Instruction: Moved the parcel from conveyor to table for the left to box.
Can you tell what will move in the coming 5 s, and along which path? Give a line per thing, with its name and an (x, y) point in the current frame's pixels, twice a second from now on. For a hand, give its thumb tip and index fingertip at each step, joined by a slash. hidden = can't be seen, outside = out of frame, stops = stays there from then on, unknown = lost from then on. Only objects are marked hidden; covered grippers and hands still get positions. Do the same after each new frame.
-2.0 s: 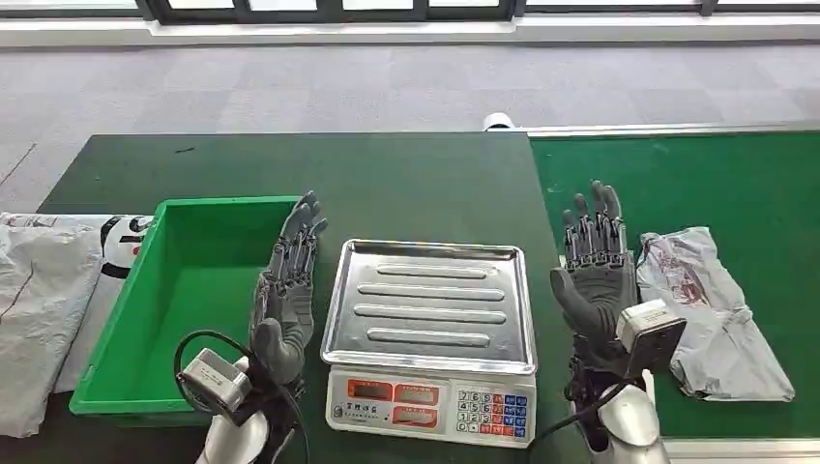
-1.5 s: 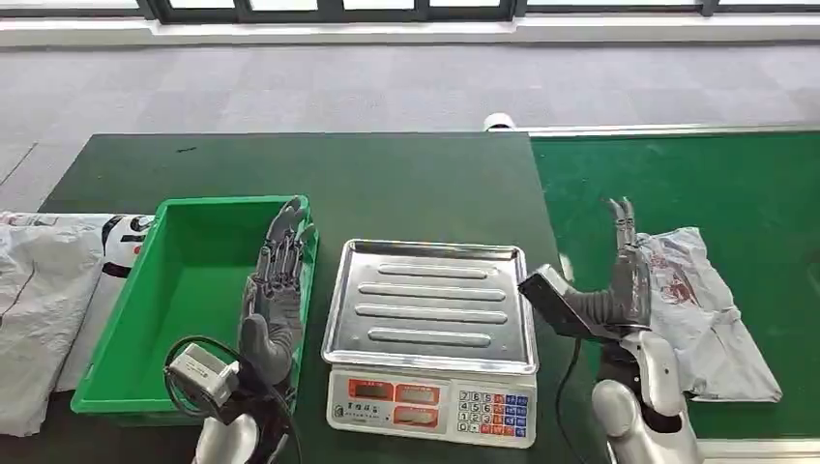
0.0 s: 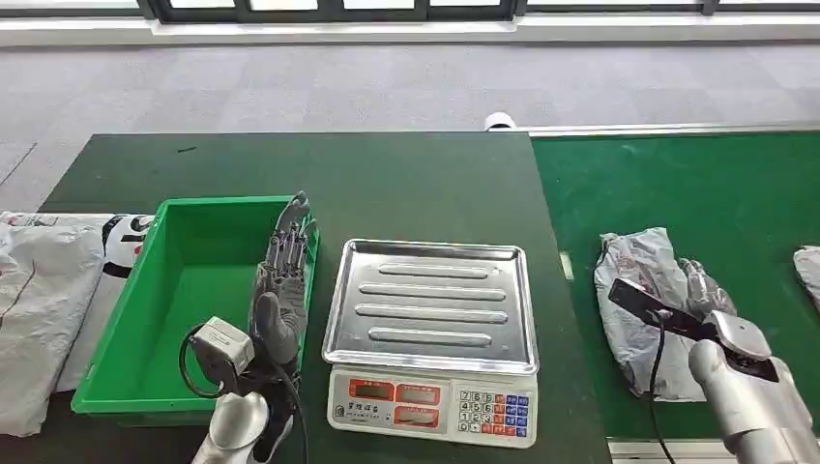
small crumpled grey parcel: (657, 317) (638, 318) (625, 322) (613, 323) (615, 295) (616, 267) (608, 227) (583, 168) (559, 124) (536, 134) (512, 144)
flat grey parcel with red logo: (815, 282) (811, 292) (808, 305) (807, 315) (805, 321) (803, 327) (798, 332) (789, 334) (779, 336) (769, 336) (758, 336)
left robot hand: (268, 295)/(301, 194) (272, 264)/(305, 169) (273, 265)/(307, 170) (276, 267)/(309, 172) (277, 271)/(310, 175) (277, 275)/(311, 177) (280, 278)/(316, 178) (285, 279)/(326, 178) (290, 280)/(335, 178) stops
right robot hand: (641, 295)/(687, 260) (600, 320)/(625, 290) (589, 331)/(606, 299) (581, 327)/(605, 303) (589, 298)/(616, 279) (597, 268)/(628, 255) (592, 236)/(625, 223) (567, 203)/(600, 178) (543, 176)/(575, 143) (525, 177)/(551, 146) (507, 178)/(528, 149)

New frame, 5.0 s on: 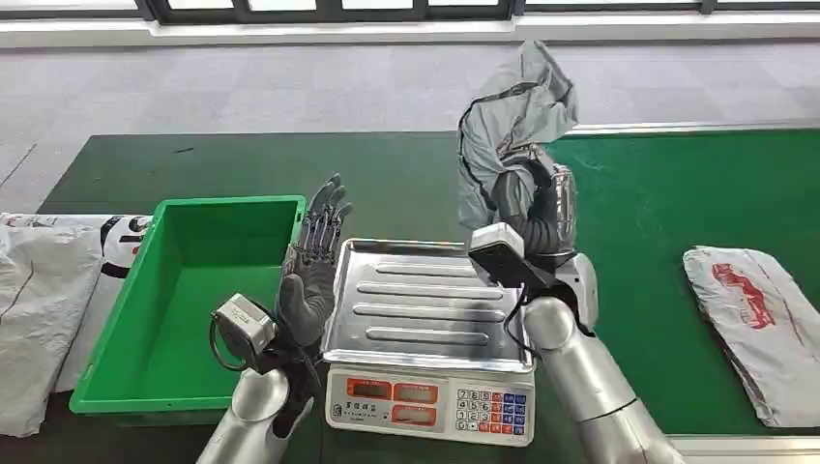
small crumpled grey parcel: (512, 144) (455, 231) (422, 268) (403, 280) (384, 298) (364, 317) (360, 320) (355, 318) (352, 320) (354, 321) (353, 329)
flat grey parcel with red logo: (758, 336) (749, 337) (740, 337) (731, 337) (722, 337) (714, 337) (703, 337) (692, 337) (680, 337) (668, 337) (655, 337)
left robot hand: (292, 277)/(337, 176) (299, 267)/(348, 165) (302, 261)/(353, 159) (303, 259)/(346, 160) (303, 257)/(332, 162) (304, 254)/(319, 164) (324, 263)/(316, 167) (374, 369)/(346, 272) (365, 382)/(336, 296) (366, 381)/(339, 301) (365, 379)/(344, 316)
right robot hand: (507, 178)/(528, 149) (456, 240)/(470, 215) (427, 269)/(433, 239) (432, 270)/(435, 231) (450, 268)/(453, 218) (468, 266)/(470, 205) (460, 286)/(498, 191) (516, 343)/(591, 209) (524, 345)/(611, 194) (530, 352)/(625, 195) (534, 354)/(631, 193)

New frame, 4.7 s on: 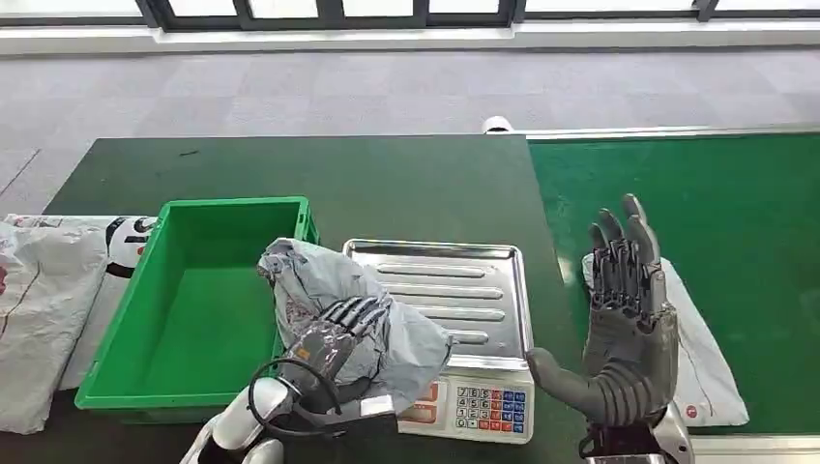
small crumpled grey parcel: (355, 322) (352, 333) (336, 308) (299, 280) (232, 249) (194, 235) (198, 244) (202, 254) (205, 261) stops
flat grey parcel with red logo: (662, 337) (651, 337) (640, 337) (632, 337) stops
large white parcel with red and black print: hidden hidden hidden (817, 305) (815, 313) (813, 320) (811, 324) (808, 328) (806, 331) (802, 333) (798, 334)
steel scale tray: (430, 305) (430, 305) (432, 292) (432, 287) (430, 294) stops
left robot hand: (366, 381)/(341, 302) (364, 378)/(346, 326) (358, 349)/(336, 300) (332, 318)/(299, 275) (276, 283)/(224, 251) (237, 260)/(172, 235) (225, 255)/(152, 229) (213, 251)/(133, 223) (196, 255)/(118, 224) (171, 269)/(107, 236) (146, 284)/(97, 249)
right robot hand: (533, 355)/(630, 196) (534, 353)/(632, 191) (538, 360)/(644, 197) (545, 364)/(654, 202) (555, 364)/(663, 207) (556, 354)/(656, 214) (543, 329)/(627, 223) (530, 304)/(598, 233) (542, 291)/(601, 242) (590, 297)/(651, 252) (638, 303)/(702, 262)

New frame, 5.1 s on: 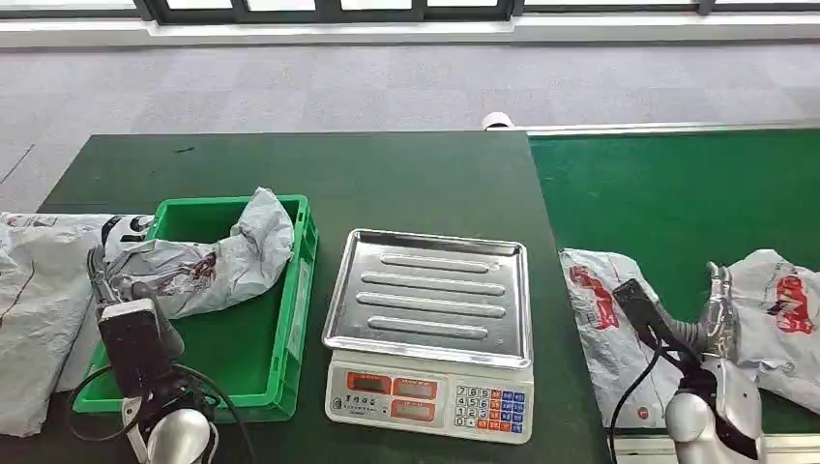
flat grey parcel with red logo: (625, 338) (625, 338) (625, 338) (622, 338) (616, 338) (614, 337) (614, 314) (612, 276) (631, 246) (644, 201) (548, 207)
large white parcel with red and black print: (797, 335) (791, 335) (783, 336) (773, 338) (762, 338) (751, 339) (744, 341) (738, 343) (731, 344) (722, 346) (709, 346)
left robot hand: (141, 287)/(95, 251) (134, 292)/(91, 256) (133, 293)/(92, 257) (138, 287)/(96, 253) (148, 283)/(105, 250) (157, 280)/(113, 247) (159, 282)/(115, 247) (160, 286)/(115, 247) (161, 291)/(127, 241) (161, 299)/(141, 228) (174, 289)/(162, 212)
right robot hand: (647, 304)/(712, 264) (675, 305)/(729, 277) (658, 312)/(698, 288) (611, 319)/(652, 300) (593, 329)/(630, 311) (589, 336)/(620, 319) (599, 314)/(630, 301) (612, 278)/(647, 268) (641, 266)/(682, 254) (657, 241)/(707, 243) (572, 234)/(615, 233)

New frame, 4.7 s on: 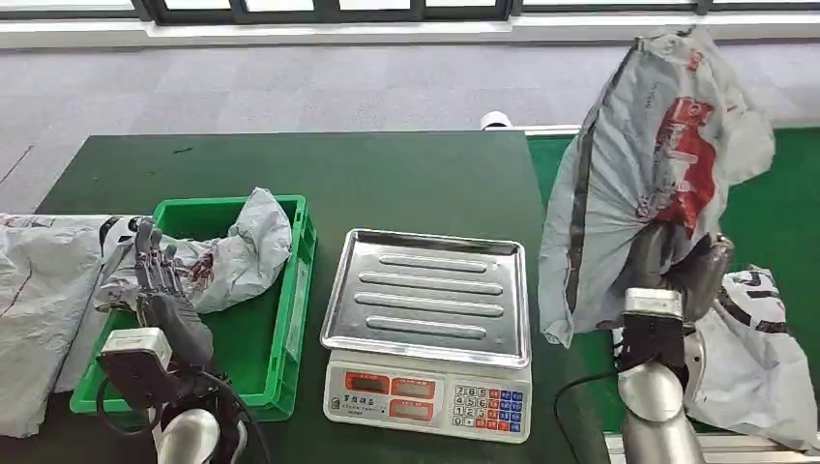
flat grey parcel with red logo: (643, 182) (484, 224) (437, 257) (404, 276) (428, 274) (464, 298) (469, 306) (470, 307) stops
large white parcel with red and black print: (717, 346) (703, 346) (692, 346) (682, 346) (676, 345) (672, 343) stops
left robot hand: (161, 302)/(145, 222) (182, 281)/(174, 205) (197, 274)/(190, 198) (210, 266)/(204, 191) (221, 265)/(215, 189) (228, 270)/(219, 191) (228, 270)/(219, 191) (258, 278)/(233, 194) (346, 318)/(345, 225) (419, 342)/(442, 251) (450, 333)/(480, 260)
right robot hand: (657, 228)/(711, 237) (515, 237)/(551, 231) (471, 261)/(505, 252) (440, 281)/(469, 257) (443, 298)/(487, 235) (469, 296)/(543, 214) (477, 291)/(560, 208) (488, 285)/(572, 204) (510, 278)/(609, 181) (522, 272)/(632, 158) (517, 267)/(626, 140)

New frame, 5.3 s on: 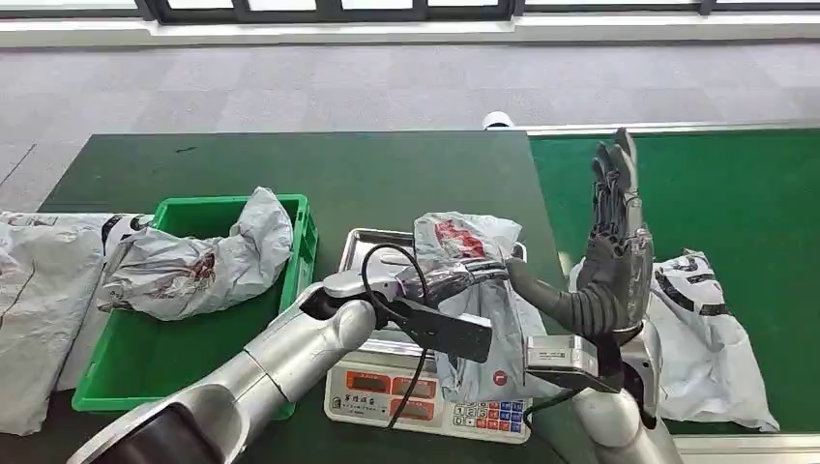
small crumpled grey parcel: (201, 264) (201, 264) (201, 264) (201, 264) (201, 264) (201, 266) (202, 270) (203, 276) (205, 282) stops
flat grey parcel with red logo: (478, 308) (475, 304) (471, 300) (448, 288) (369, 220) (251, 201) (194, 233) (180, 258) (167, 283) (161, 294) (159, 295)
left robot hand: (468, 327)/(504, 265) (466, 321)/(487, 272) (461, 314)/(466, 279) (447, 309)/(448, 274) (386, 258)/(362, 210) (284, 235)/(231, 191) (212, 256)/(148, 226) (165, 280)/(95, 260) (117, 304)/(43, 293) (84, 315)/(36, 290) (94, 315)/(55, 273)
right robot hand: (514, 264)/(623, 129) (496, 246)/(604, 105) (479, 231)/(580, 81) (476, 236)/(579, 86) (493, 263)/(609, 121) (508, 296)/(627, 164) (519, 298)/(621, 187) (532, 279)/(610, 198) (545, 260)/(599, 208) (583, 275)/(626, 240) (666, 349)/(720, 323)

